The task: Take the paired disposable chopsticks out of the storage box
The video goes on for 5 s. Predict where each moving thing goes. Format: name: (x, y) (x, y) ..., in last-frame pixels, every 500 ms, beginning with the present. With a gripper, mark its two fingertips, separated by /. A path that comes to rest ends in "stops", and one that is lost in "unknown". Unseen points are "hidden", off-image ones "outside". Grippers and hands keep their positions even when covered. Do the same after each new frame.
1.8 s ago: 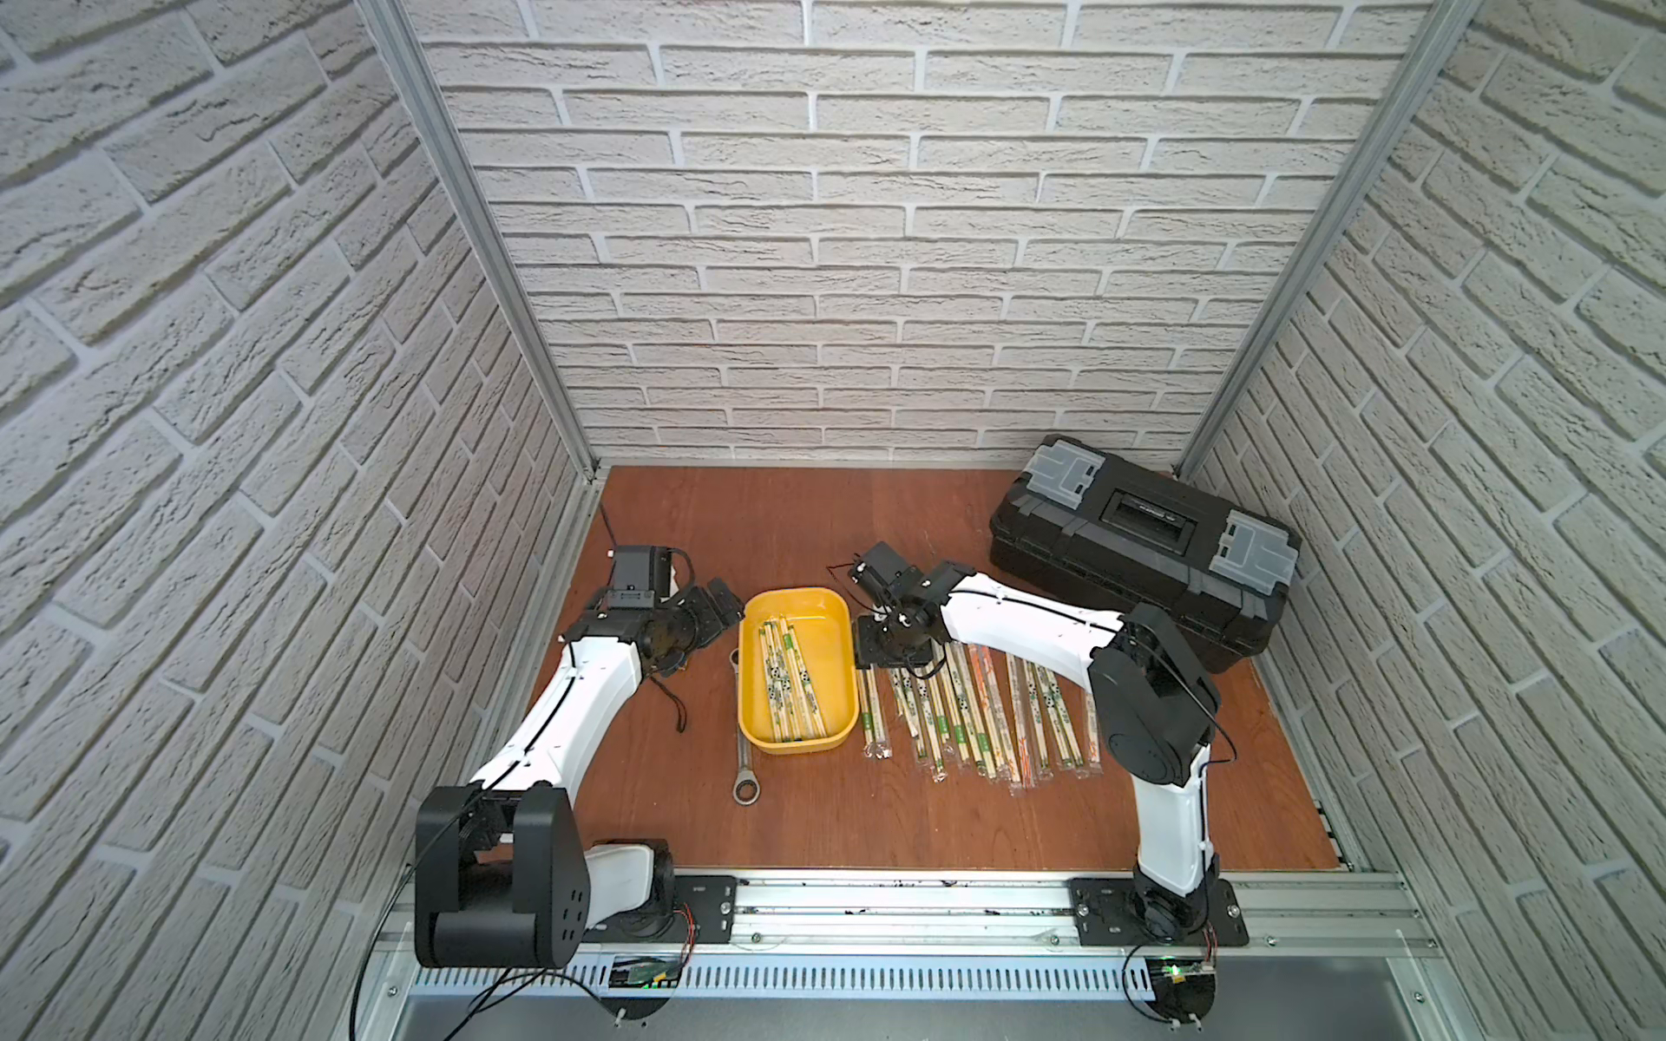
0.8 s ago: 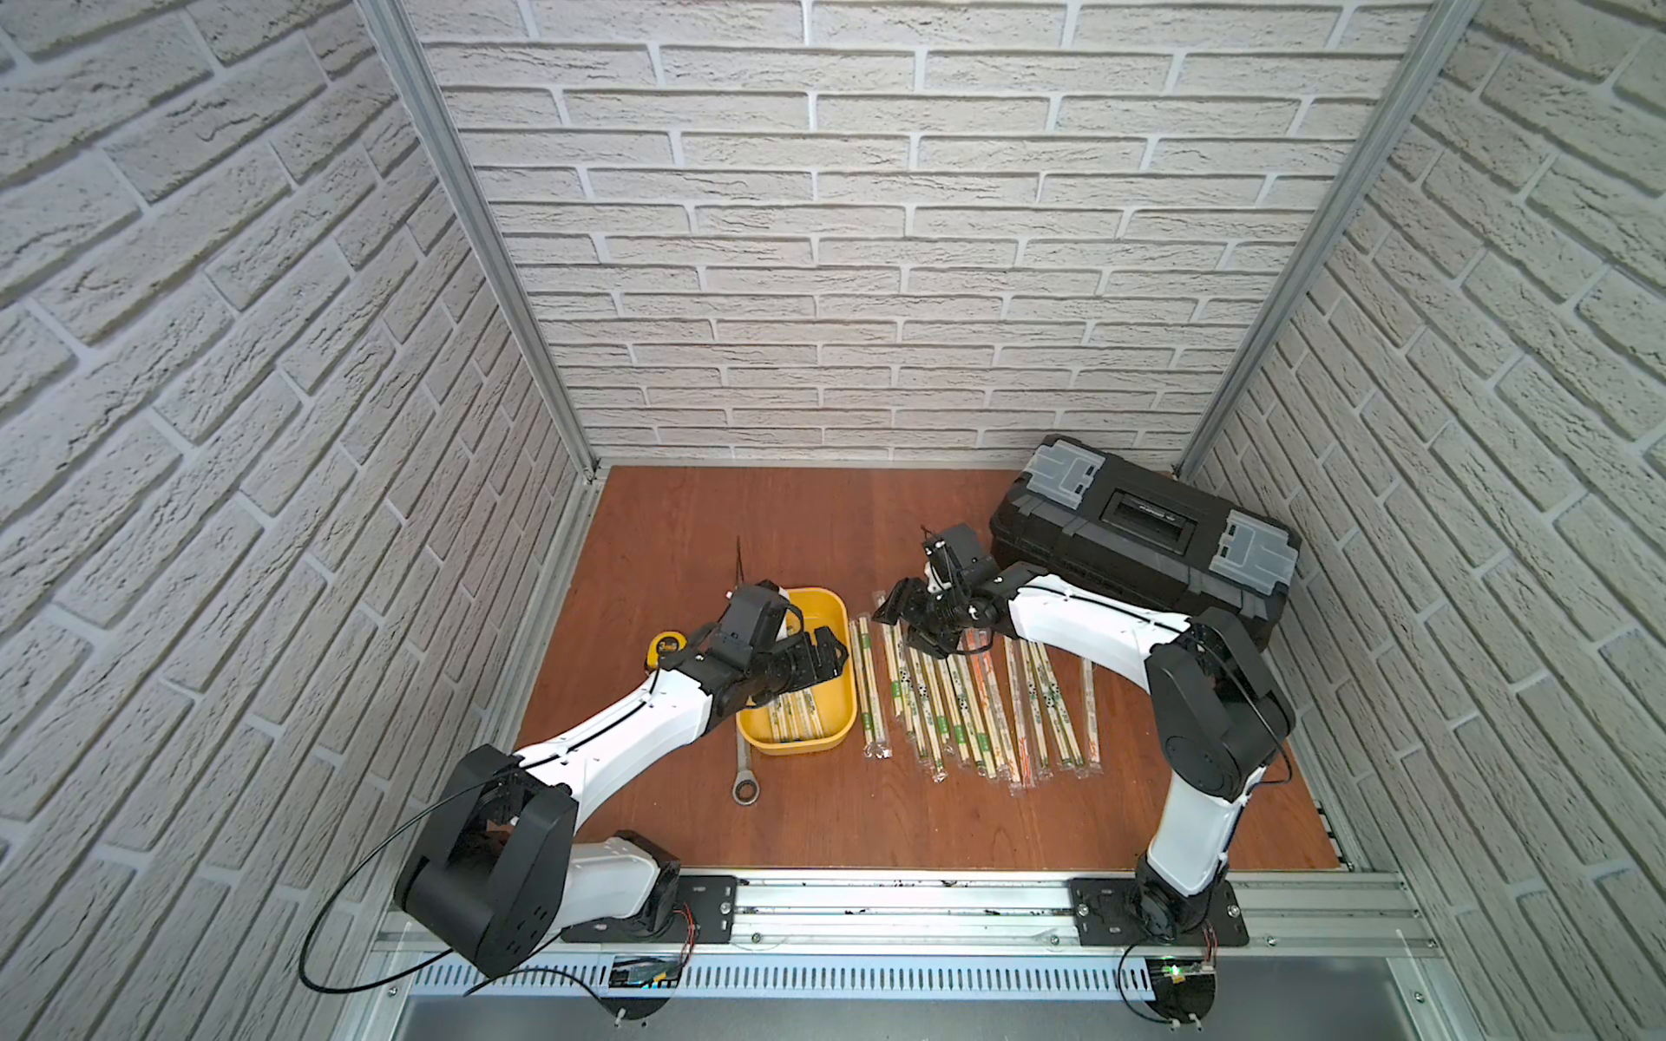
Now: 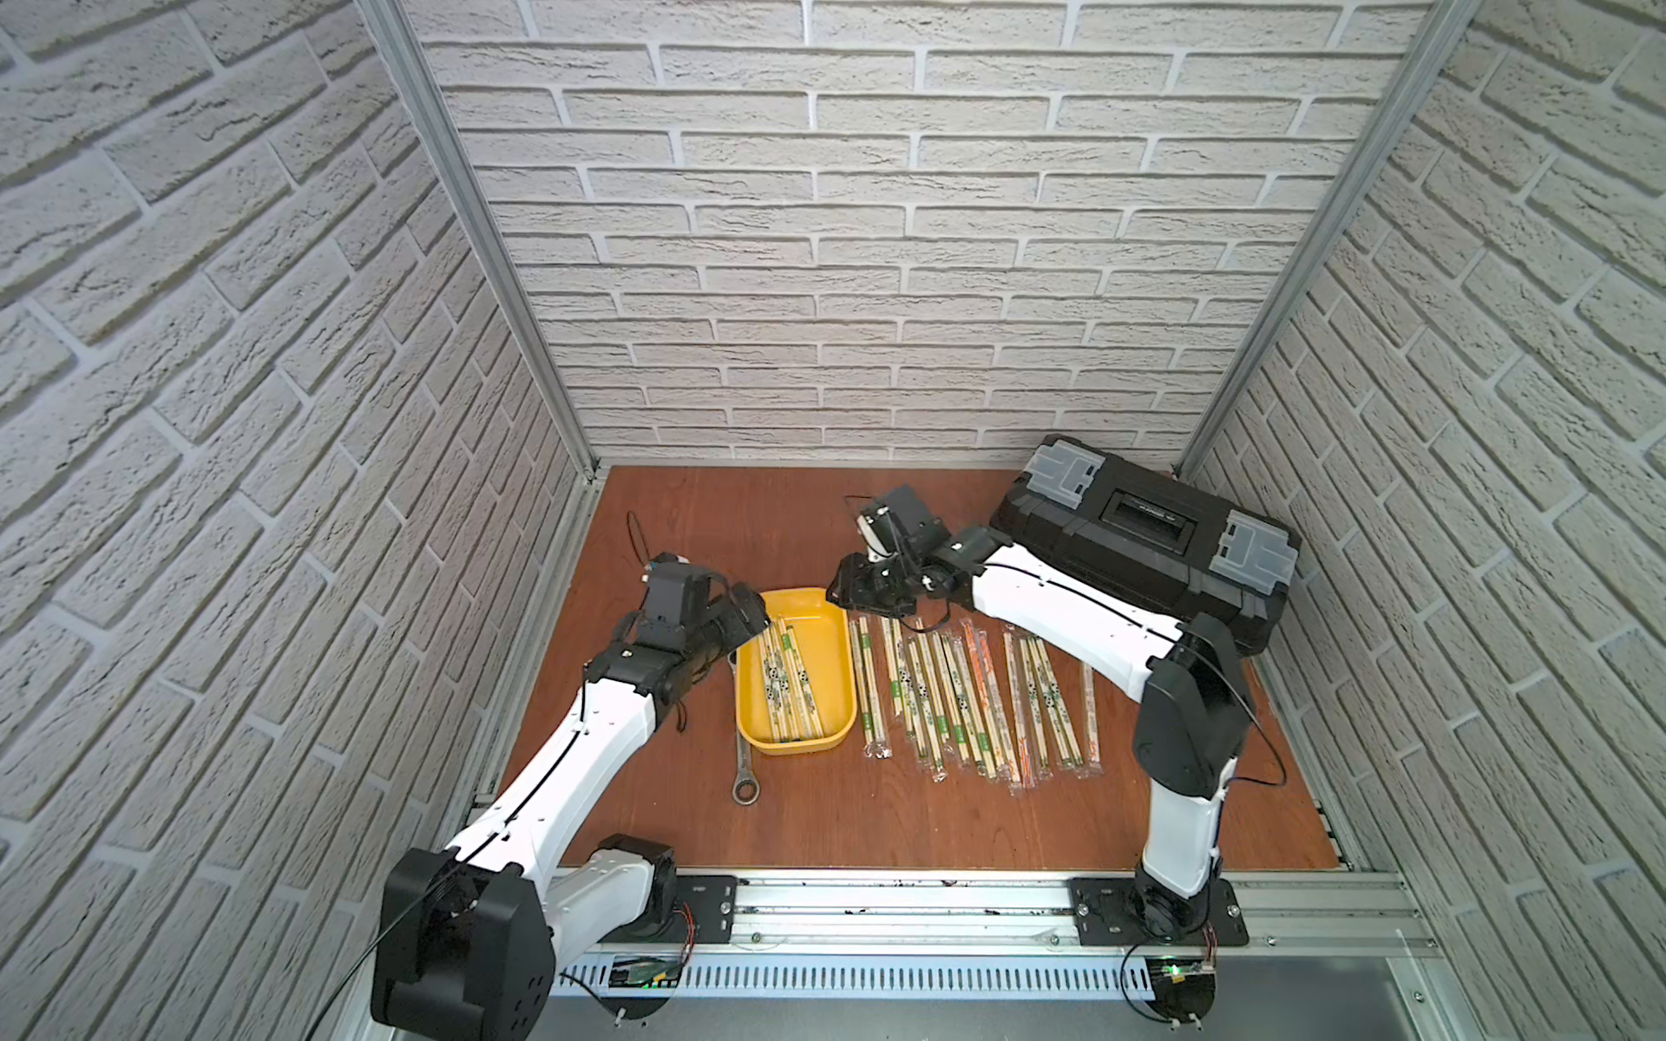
wrapped chopstick pair: (807, 677) (807, 677) (807, 677) (798, 678) (806, 675) (852, 659) (882, 658) (881, 685) stops
robot's left gripper: (712, 637)/(763, 603) (682, 653)/(730, 613) (682, 650)/(728, 610) (682, 651)/(728, 610) (682, 651)/(728, 610) (684, 653)/(730, 612) (686, 654)/(732, 613) (687, 654)/(733, 613) (686, 656)/(732, 615) (661, 663)/(706, 618) (662, 662)/(706, 617)
robot's right gripper: (828, 598)/(855, 603) (800, 657)/(822, 651) (802, 664)/(823, 656) (801, 678)/(820, 670) (812, 670)/(813, 670) (825, 630)/(825, 630) (883, 645)/(884, 645) (870, 670)/(890, 667) (853, 627)/(875, 625) (785, 653)/(804, 647) (787, 670)/(805, 663)

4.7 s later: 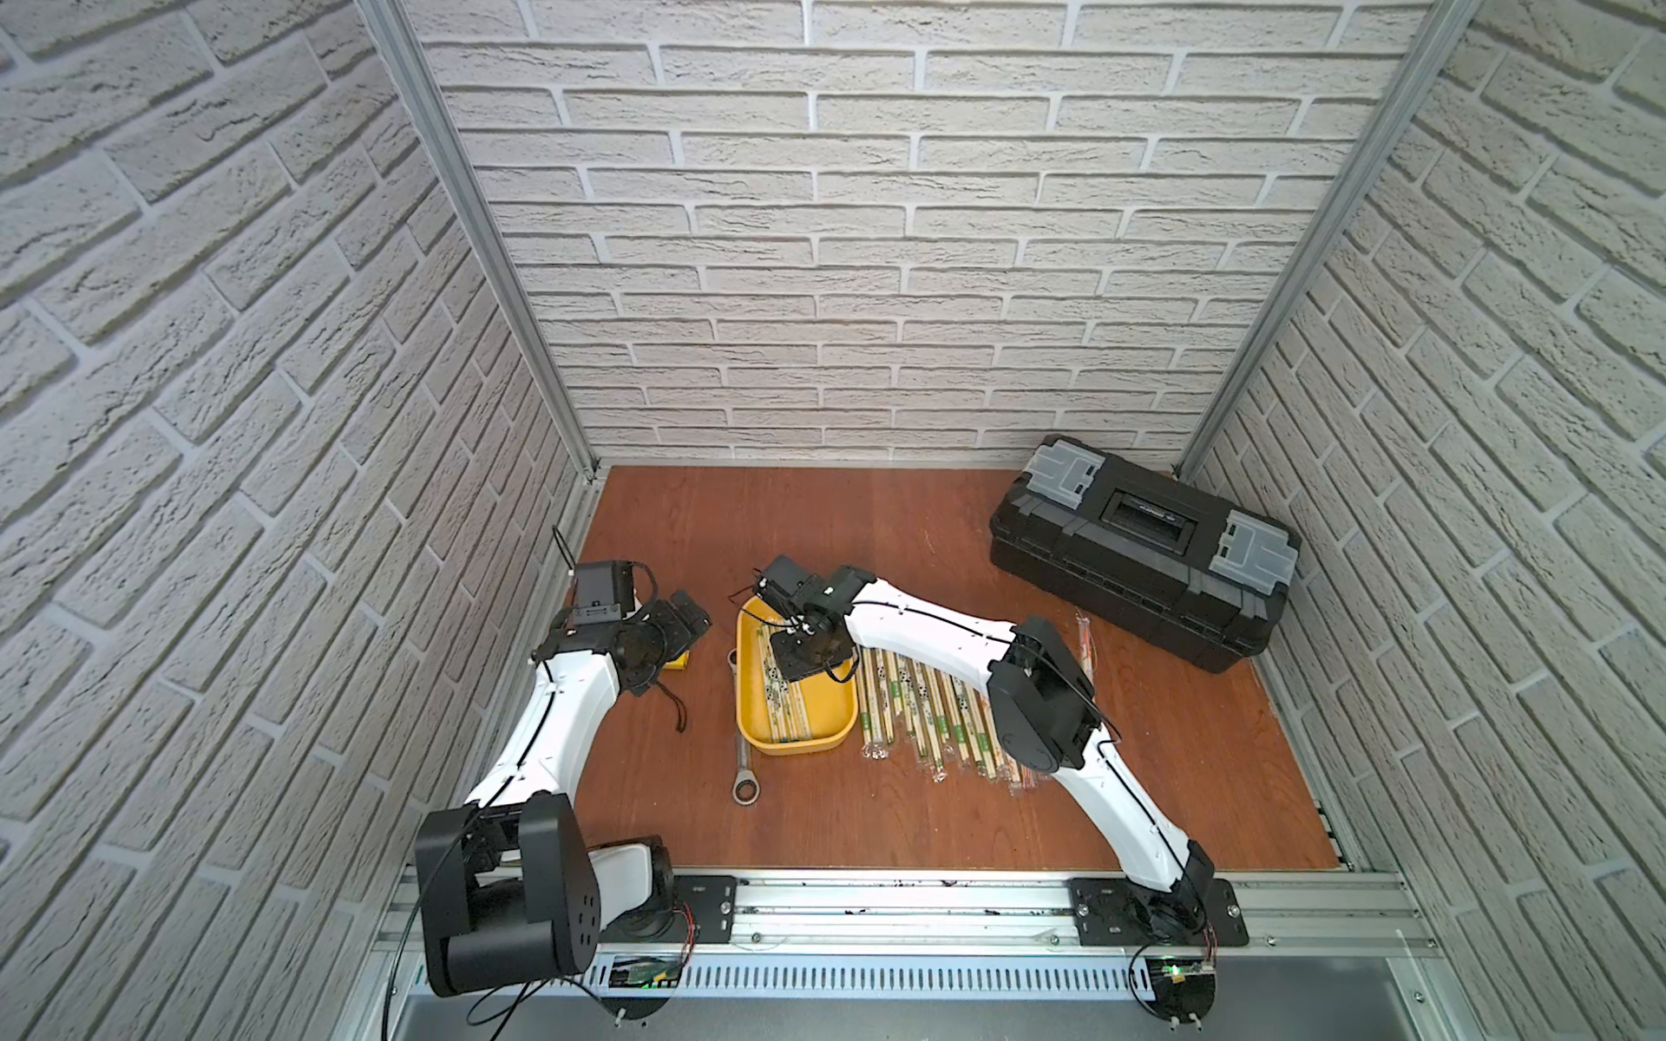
wrapped chopstick pair: (794, 679) (797, 679) (811, 679) (836, 649) (888, 642) stops
robot's left gripper: (662, 662)/(706, 617) (661, 663)/(704, 617) (662, 667)/(706, 621) (663, 654)/(706, 609) (744, 609)/(795, 577) (786, 591)/(836, 564) (757, 605)/(809, 576) (724, 620)/(775, 587) (707, 625)/(757, 590) (702, 629)/(752, 593) (662, 656)/(709, 612)
robot's right gripper: (790, 669)/(809, 663) (786, 667)/(800, 662) (802, 662)/(804, 662) (818, 608)/(819, 607) (934, 633)/(935, 633) (1039, 672)/(1041, 672) (1062, 691)/(1064, 691) (1060, 673)/(1061, 673) (1055, 677)/(1071, 674) (1030, 652)/(1050, 650) (848, 620)/(870, 615)

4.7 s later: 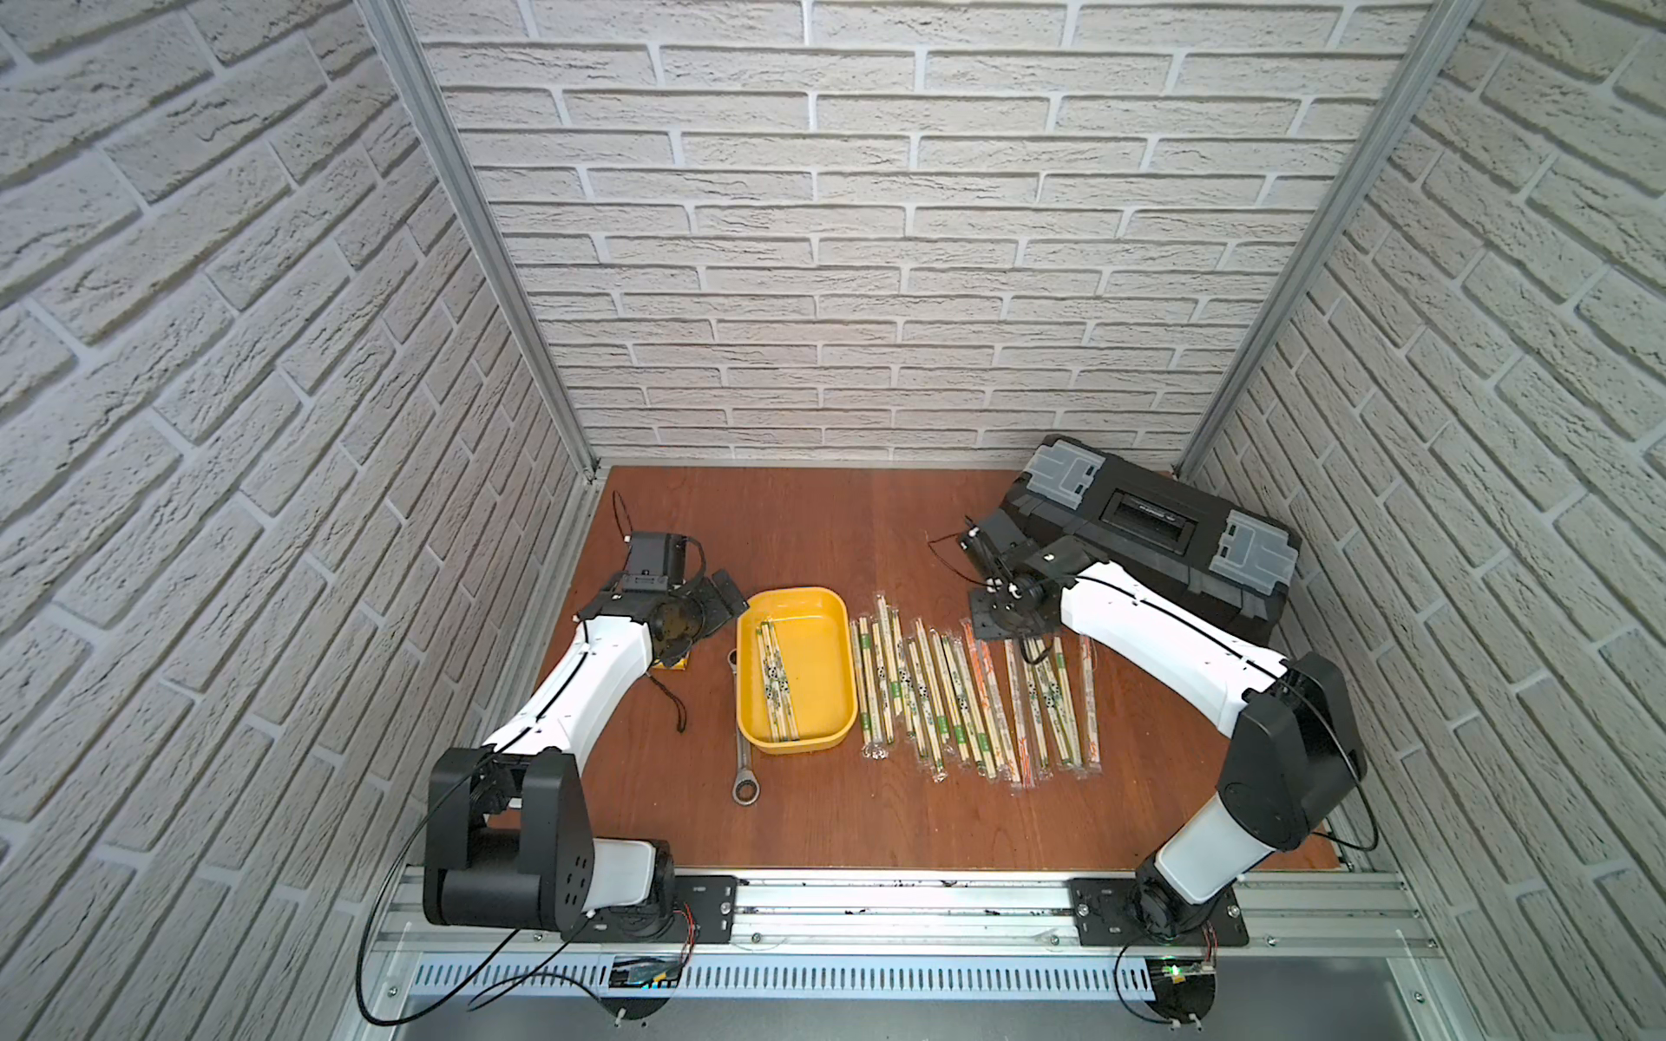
wrapped chopstick pair: (778, 677) (778, 677) (778, 677) (782, 678) (803, 683) (817, 682) stops
robot's left gripper: (692, 637)/(742, 599) (657, 655)/(703, 611) (656, 660)/(700, 615) (656, 661)/(699, 615) (655, 659)/(698, 614) (655, 661)/(698, 615) (655, 661)/(698, 615) (655, 660)/(698, 614) (655, 660)/(698, 614) (656, 660)/(699, 614) (721, 639)/(771, 606)
robot's right gripper: (989, 625)/(1009, 623) (816, 642)/(838, 636) (787, 677)/(808, 669) (777, 679)/(797, 671) (796, 675)/(808, 668) (805, 667)/(807, 666) (800, 650)/(813, 646) (793, 659)/(810, 653) (797, 653)/(798, 652) (807, 633)/(807, 633) (836, 614)/(854, 612)

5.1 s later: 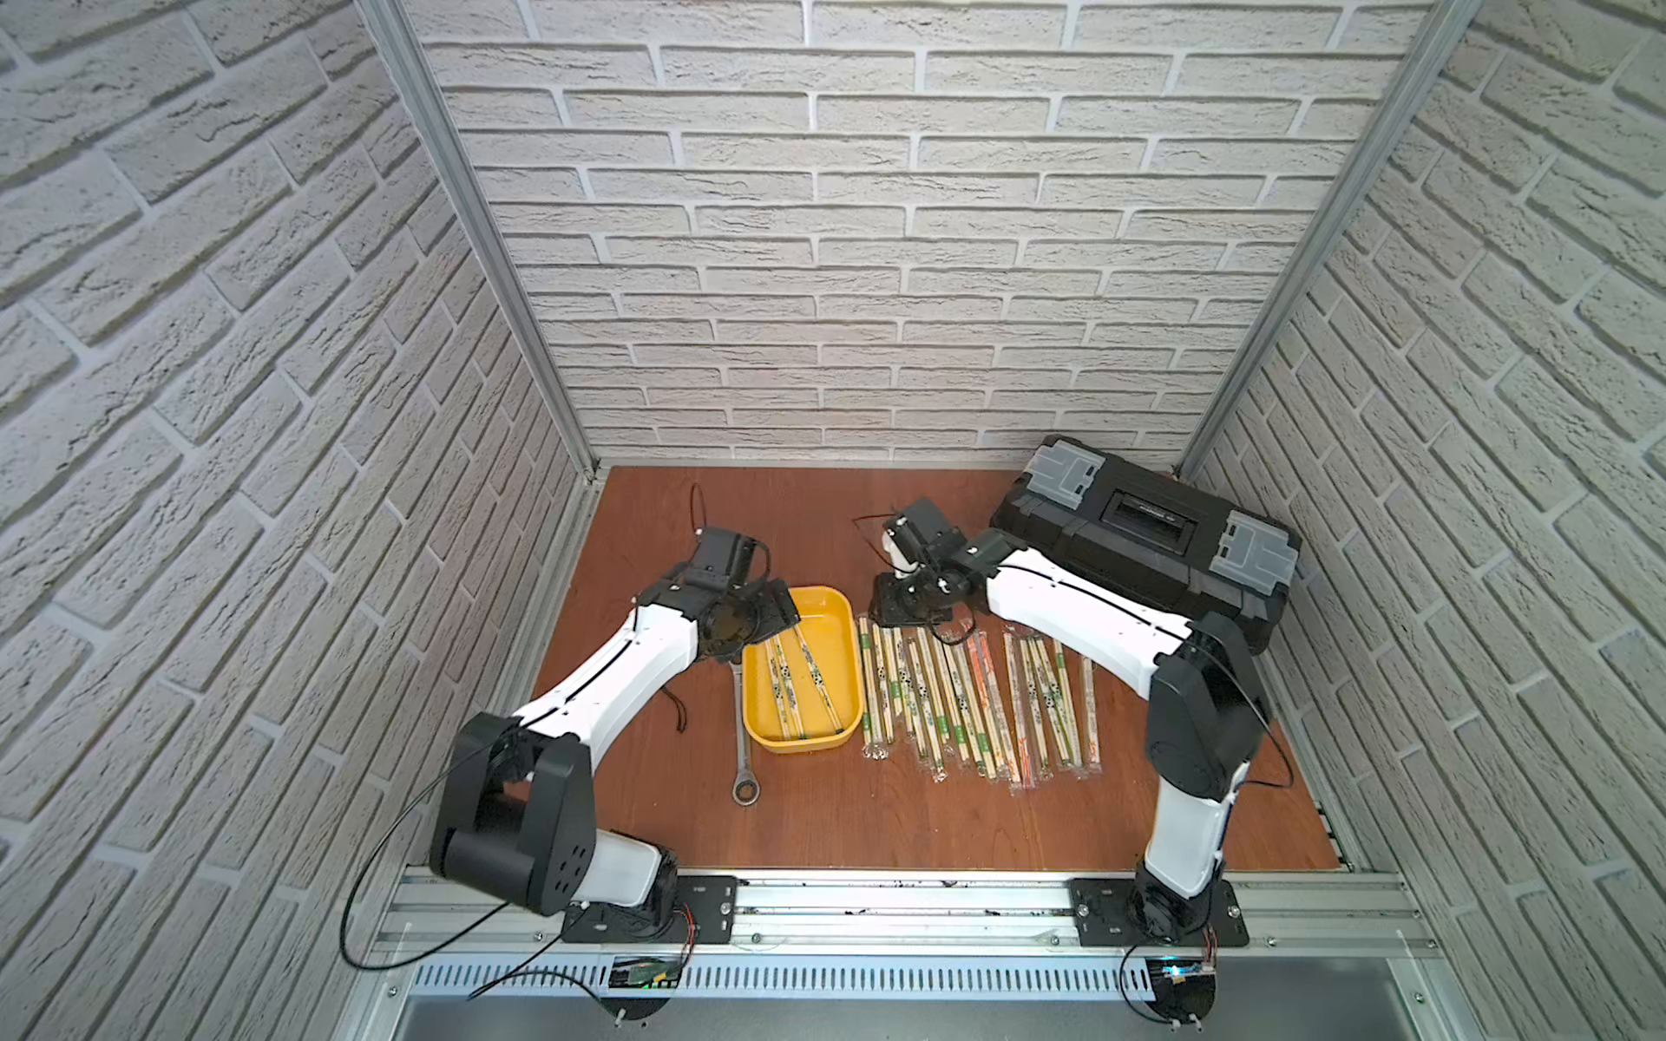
robot's left gripper: (748, 637)/(795, 611) (799, 632)/(834, 616) (792, 644)/(823, 629) (799, 646)/(815, 639) (807, 641)/(809, 640) (805, 641)/(807, 640) (805, 638)/(807, 637) (790, 648)/(819, 641) (808, 642)/(813, 641) (810, 640)/(812, 639) (808, 615)/(810, 615)
robot's right gripper: (868, 615)/(891, 614) (925, 655)/(949, 657) (926, 649)/(950, 652) stops

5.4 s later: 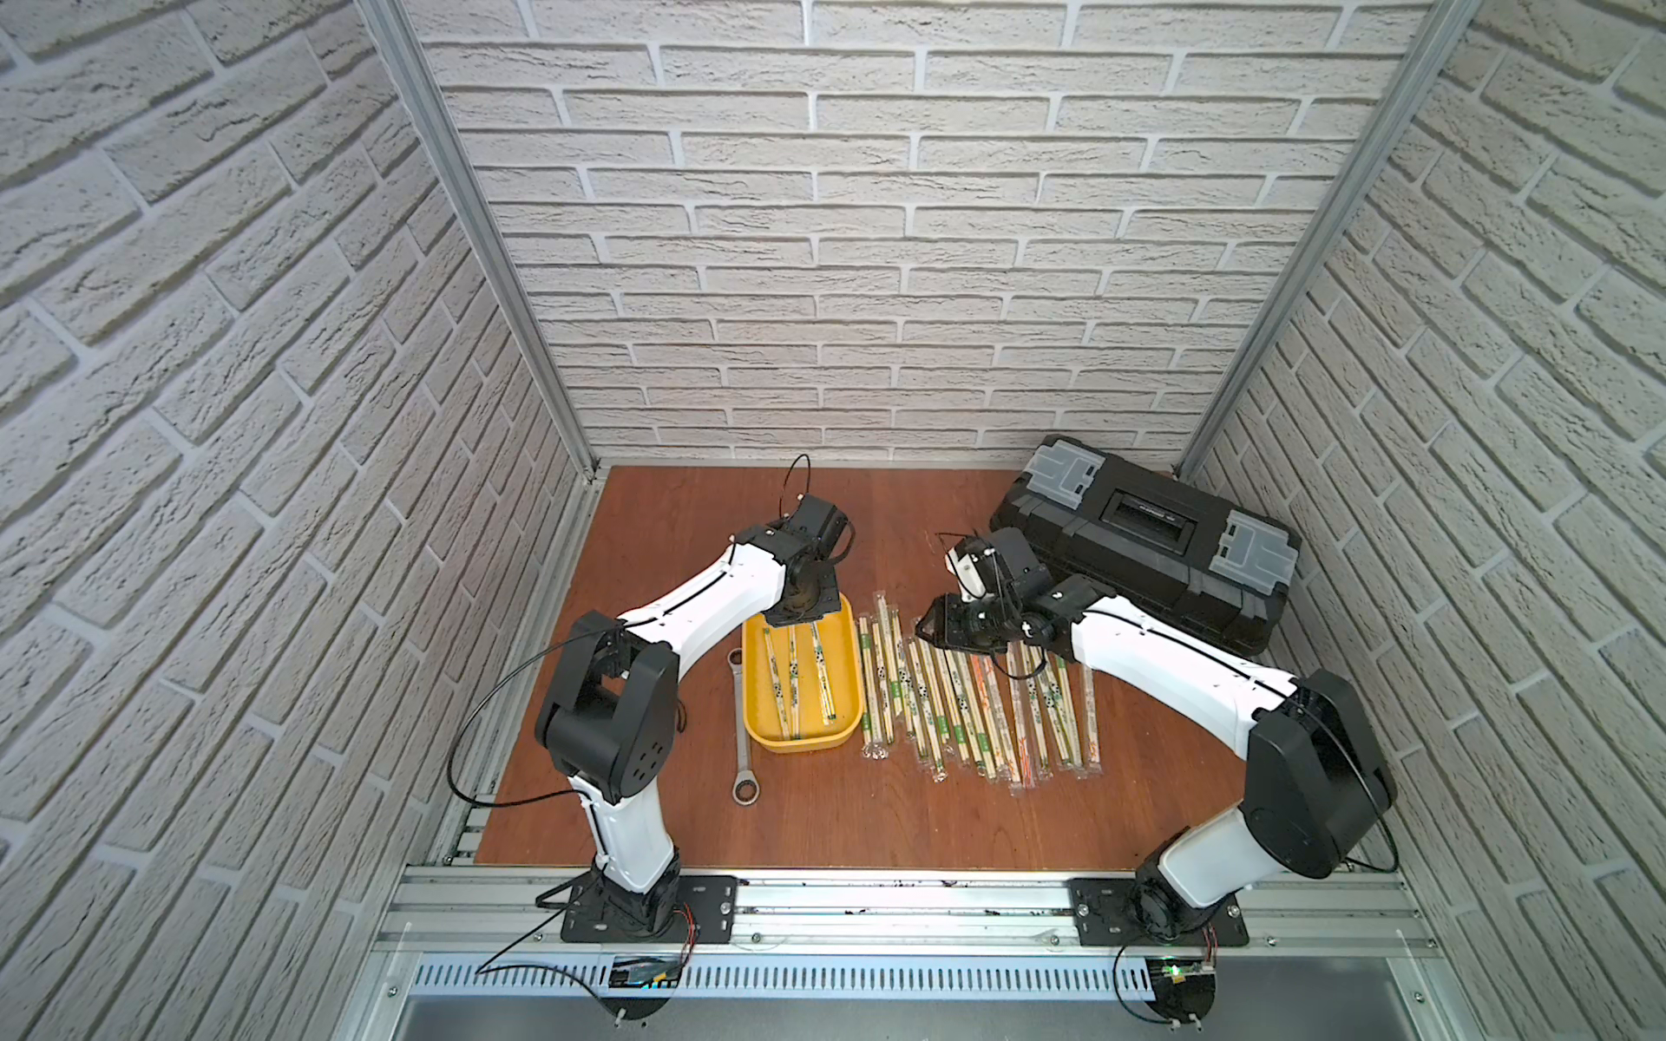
yellow storage box: (802, 671) (802, 671) (802, 671) (802, 671) (802, 671) (802, 670) (781, 671) (748, 676) stops
metal wrench: (742, 729) (742, 729) (742, 729) (742, 729) (742, 729) (742, 729) (725, 733) (697, 739) stops
wrapped chopstick pair: (823, 664) (818, 655) (816, 649) (821, 653) (821, 655) (795, 650) (770, 640) (763, 634) (813, 637) (842, 654) (844, 655)
wrapped chopstick pair: (794, 682) (794, 682) (794, 682) (794, 682) (794, 682) (794, 679) (776, 679) (748, 684) stops
wrapped chopstick pair: (776, 682) (776, 682) (776, 682) (776, 682) (776, 682) (776, 682) (758, 684) (730, 689) stops
robot's left gripper: (809, 609)/(811, 609) (804, 597)/(810, 596) (791, 610)/(828, 603) (798, 626)/(833, 616) (811, 629)/(817, 628) (787, 603)/(792, 602) (757, 588)/(762, 586) (750, 595)/(754, 593) (805, 593)/(810, 591) (838, 632)/(850, 629) (815, 607)/(864, 596)
robot's right gripper: (918, 632)/(940, 635) (909, 633)/(929, 636) (910, 636)/(930, 640) (912, 636)/(932, 640) (917, 640)/(938, 644) (906, 640)/(926, 642) (843, 679)/(864, 677) (810, 695)/(831, 691) (891, 625)/(913, 625) (924, 658)/(946, 657) (924, 654)/(946, 654)

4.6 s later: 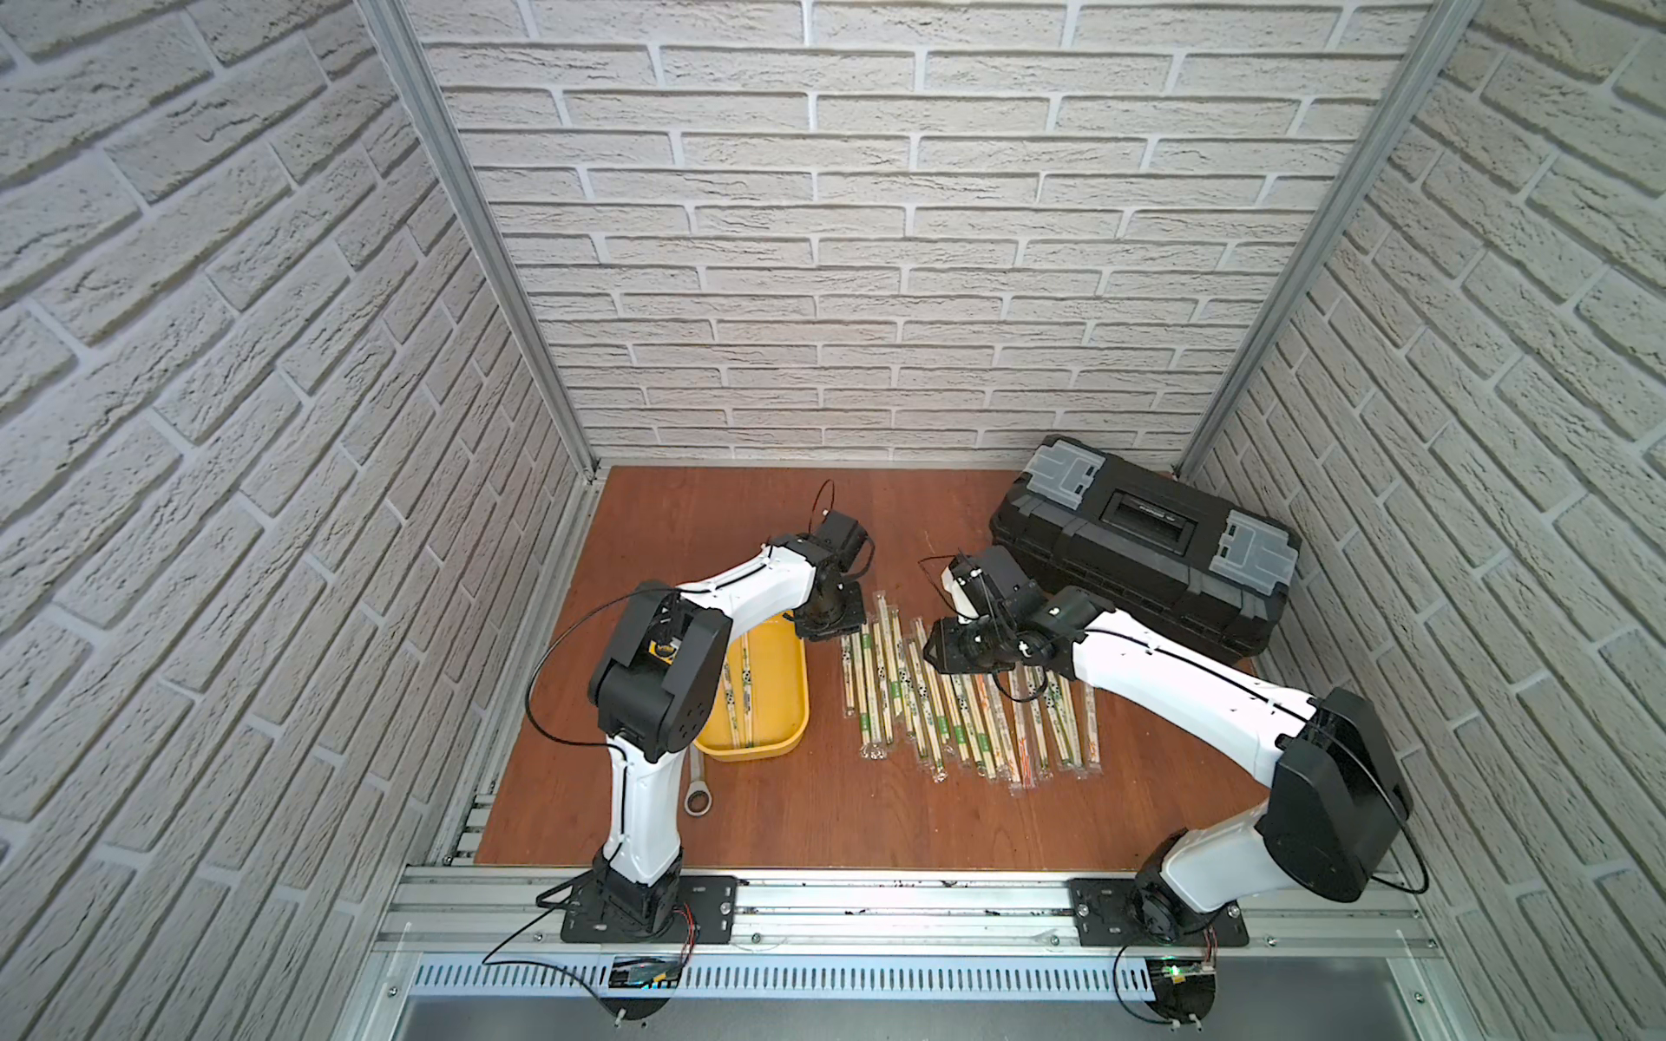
wrapped chopstick pair: (747, 684) (747, 684) (747, 684) (747, 684) (747, 684) (749, 687) (760, 685) (766, 673) (787, 643) (830, 651) (820, 658)
robot's left gripper: (834, 633)/(854, 629) (797, 592)/(856, 578) (723, 645)/(772, 622) (738, 658)/(775, 643) (738, 669)/(769, 657) (745, 670)/(760, 664) (754, 665)/(760, 663) (753, 657)/(756, 656) (778, 597)/(781, 597) (824, 615)/(826, 615) (810, 607)/(834, 604)

